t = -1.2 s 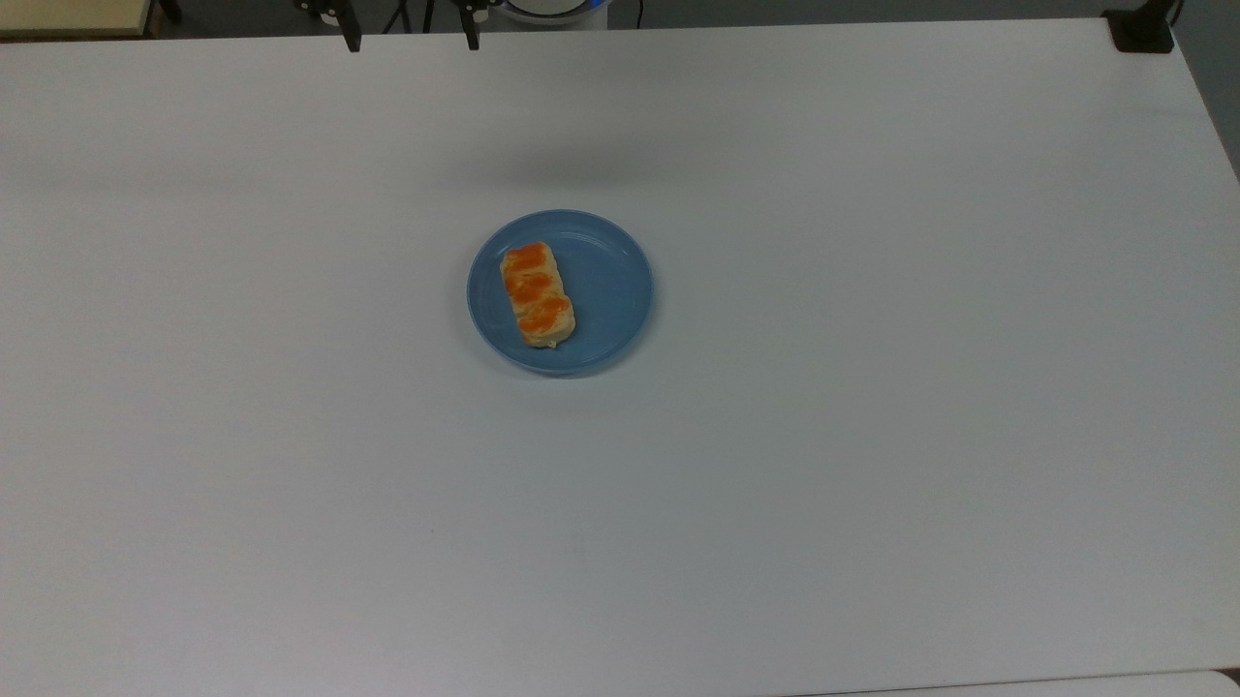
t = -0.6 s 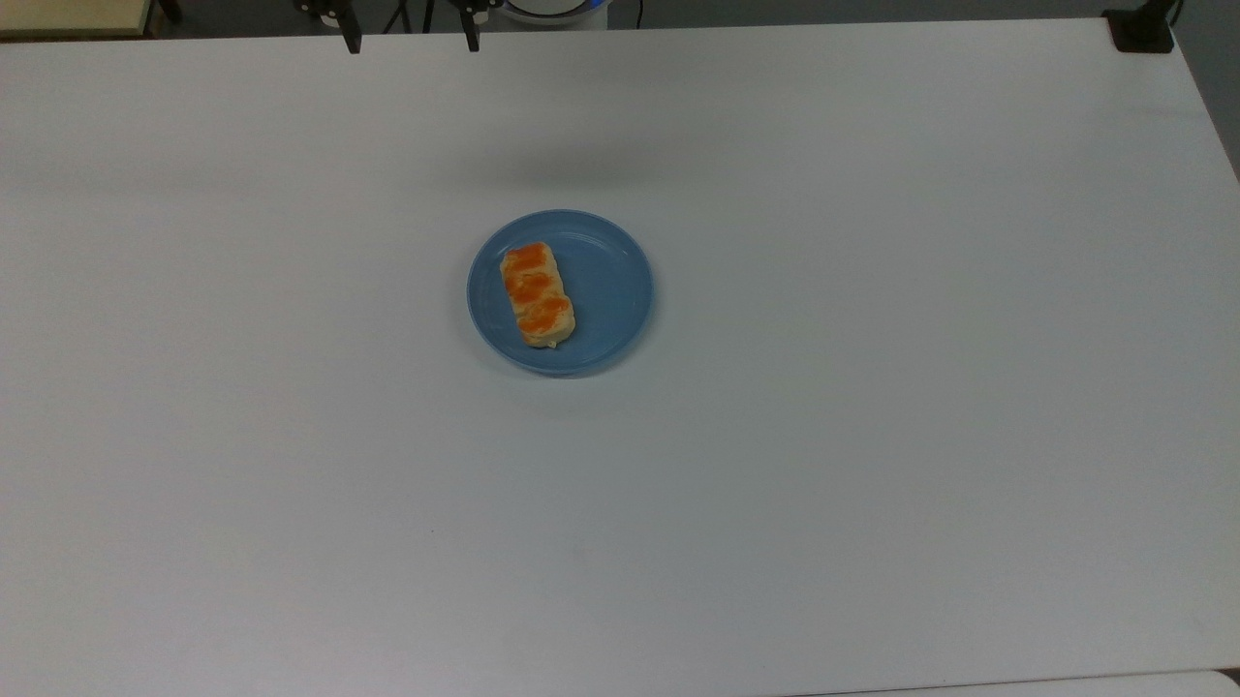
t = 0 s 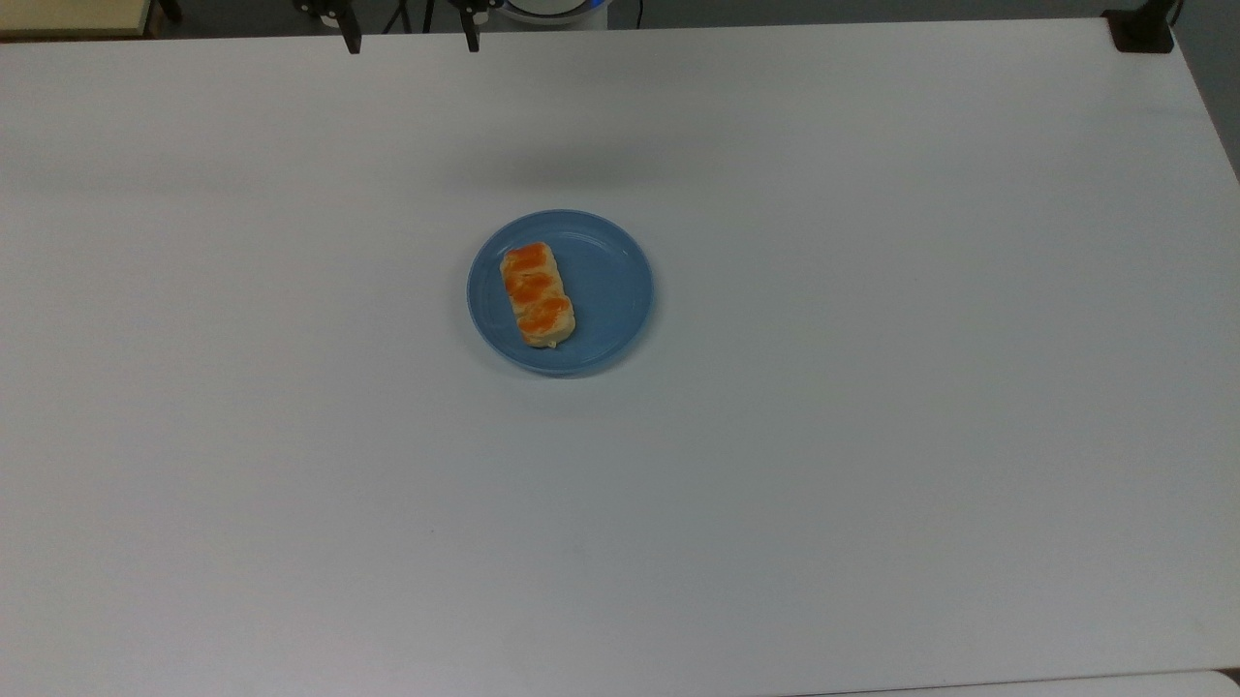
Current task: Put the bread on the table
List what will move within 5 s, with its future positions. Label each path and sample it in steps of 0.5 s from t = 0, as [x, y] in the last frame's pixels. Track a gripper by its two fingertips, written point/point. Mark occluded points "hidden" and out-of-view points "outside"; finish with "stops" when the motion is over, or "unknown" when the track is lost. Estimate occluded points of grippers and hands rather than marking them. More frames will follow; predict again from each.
golden bread roll: [539, 294] [539, 294] [539, 294] [539, 294] [539, 294] [539, 294] [539, 294] [539, 294] [540, 297] [491, 301] [337, 304]
black two-finger gripper: [355, 52]/[475, 50] [355, 52]/[475, 50] [355, 52]/[475, 50] [346, 70]/[466, 68] [337, 103]/[456, 101] [410, 203]/[515, 196] [470, 267]/[567, 258] [493, 296]/[584, 289] [510, 302]/[572, 298] [473, 300]/[508, 298] [319, 300]/[358, 299]

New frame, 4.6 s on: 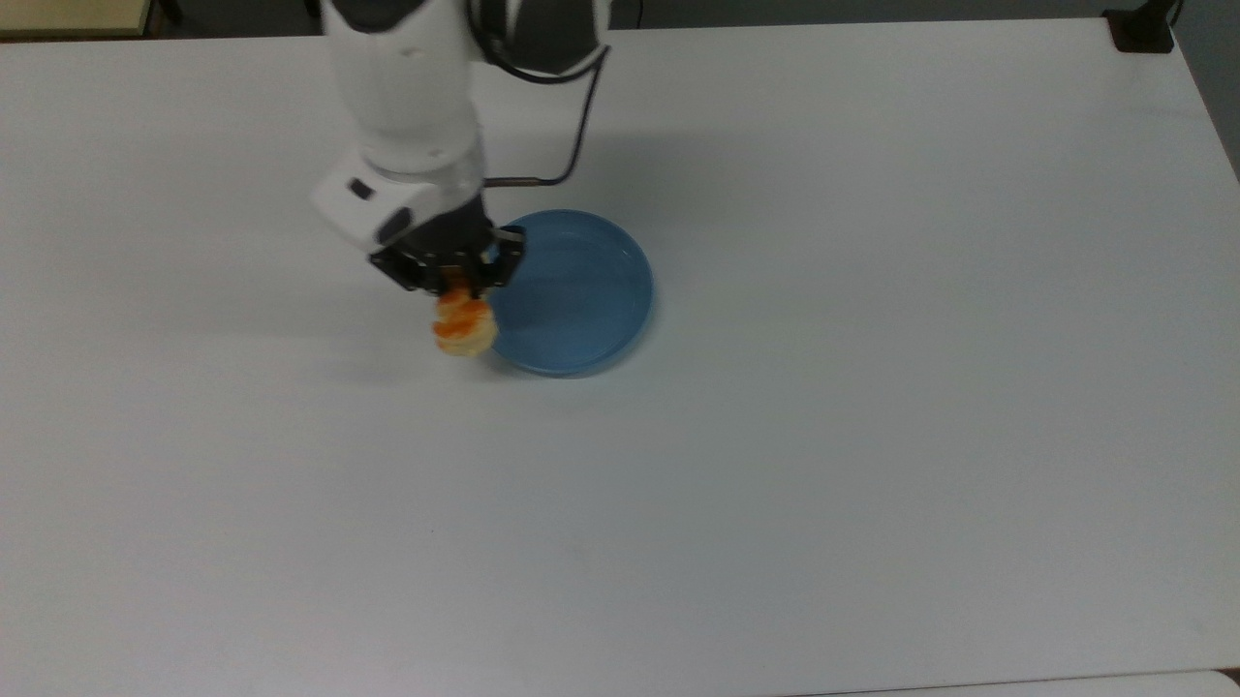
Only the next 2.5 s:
golden bread roll: [457, 302] [303, 306] [273, 325] stops
black two-finger gripper: [440, 298]/[477, 296] [285, 302]/[325, 302] [250, 321]/[300, 321] [210, 325]/[302, 321] [173, 218]/[277, 228] [212, 47]/[318, 78]

